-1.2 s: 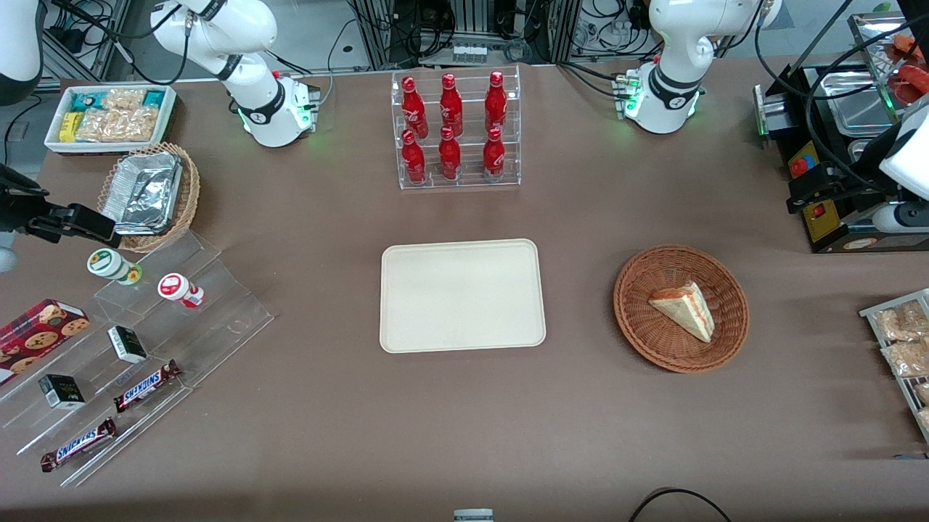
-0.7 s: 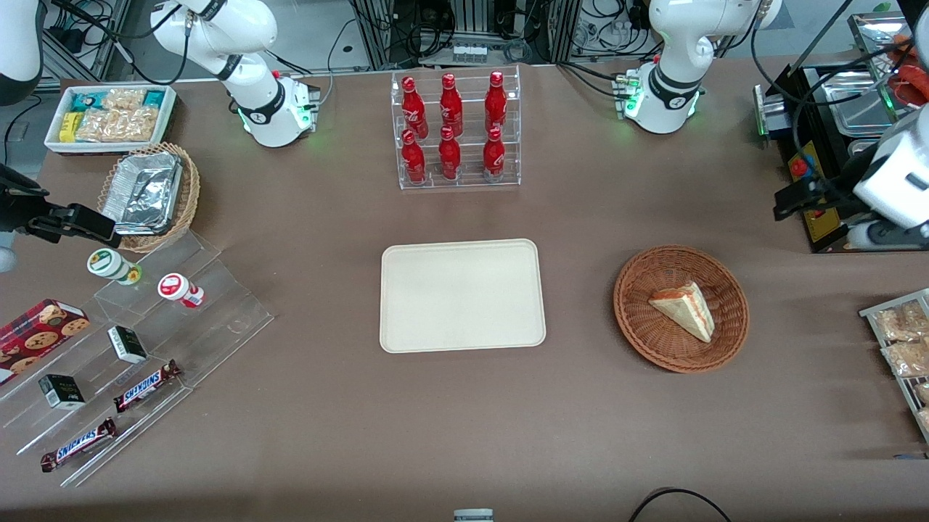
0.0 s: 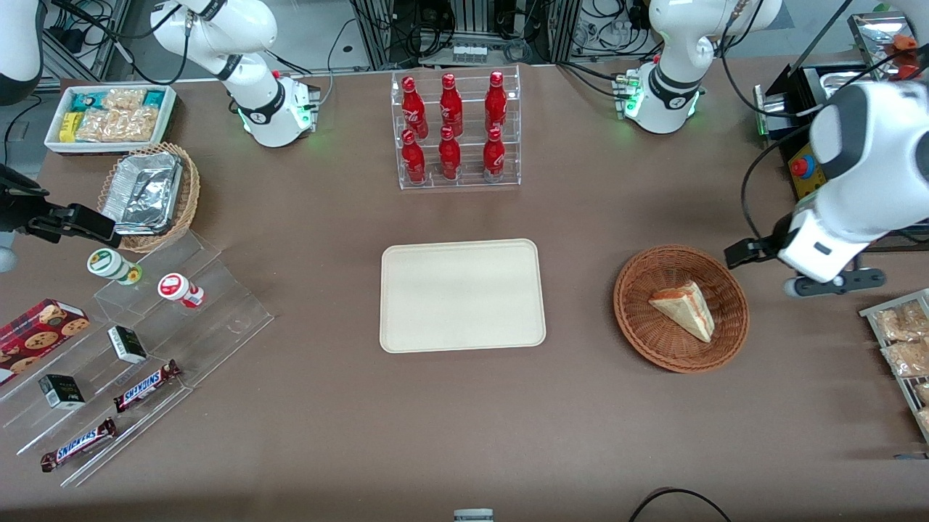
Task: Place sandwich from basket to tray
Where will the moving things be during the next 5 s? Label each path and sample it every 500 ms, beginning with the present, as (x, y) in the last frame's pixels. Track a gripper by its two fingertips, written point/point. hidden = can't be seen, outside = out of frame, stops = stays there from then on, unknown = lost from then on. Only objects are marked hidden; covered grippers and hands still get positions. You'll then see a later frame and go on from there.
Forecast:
triangular sandwich: (685, 309) (685, 309) (685, 309) (685, 309) (685, 309) (687, 310) (688, 309) (683, 302) (593, 300) (527, 297) (482, 293)
gripper: (730, 264)/(779, 257) (707, 277)/(741, 256) (689, 294)/(718, 269) (682, 302)/(709, 277) (677, 306)/(704, 282) (680, 303)/(694, 290) (696, 298)/(703, 292) (679, 288)/(688, 282) (585, 273)/(595, 270) (515, 274)/(522, 273) (477, 269)/(484, 269)

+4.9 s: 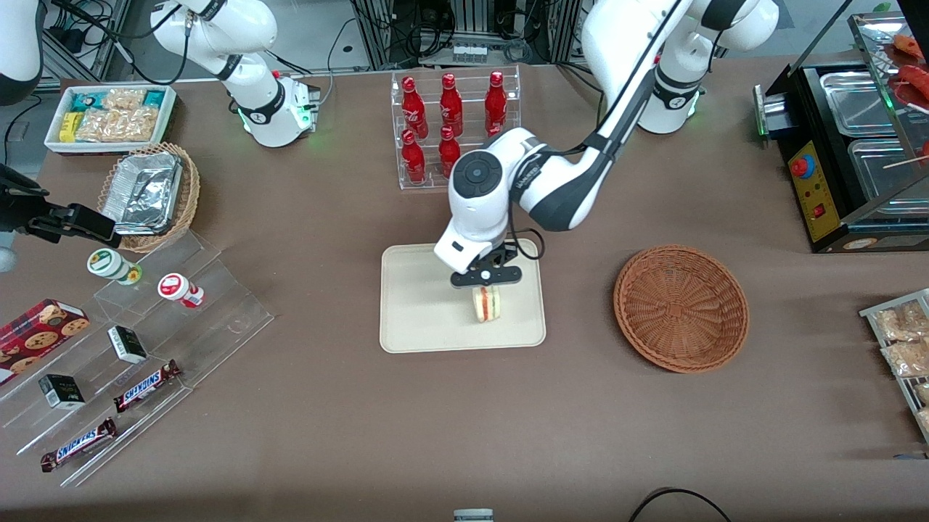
triangular sandwich: (485, 294) (472, 290) stops
gripper: (481, 271)/(488, 270) (470, 270)/(476, 270) (469, 272)/(475, 272) (463, 275)/(475, 274) (443, 278)/(482, 277) (464, 273)/(509, 268) (571, 275)/(621, 264) (705, 253)/(763, 251) (769, 229)/(828, 233) (777, 221)/(837, 225) (777, 210)/(838, 215)

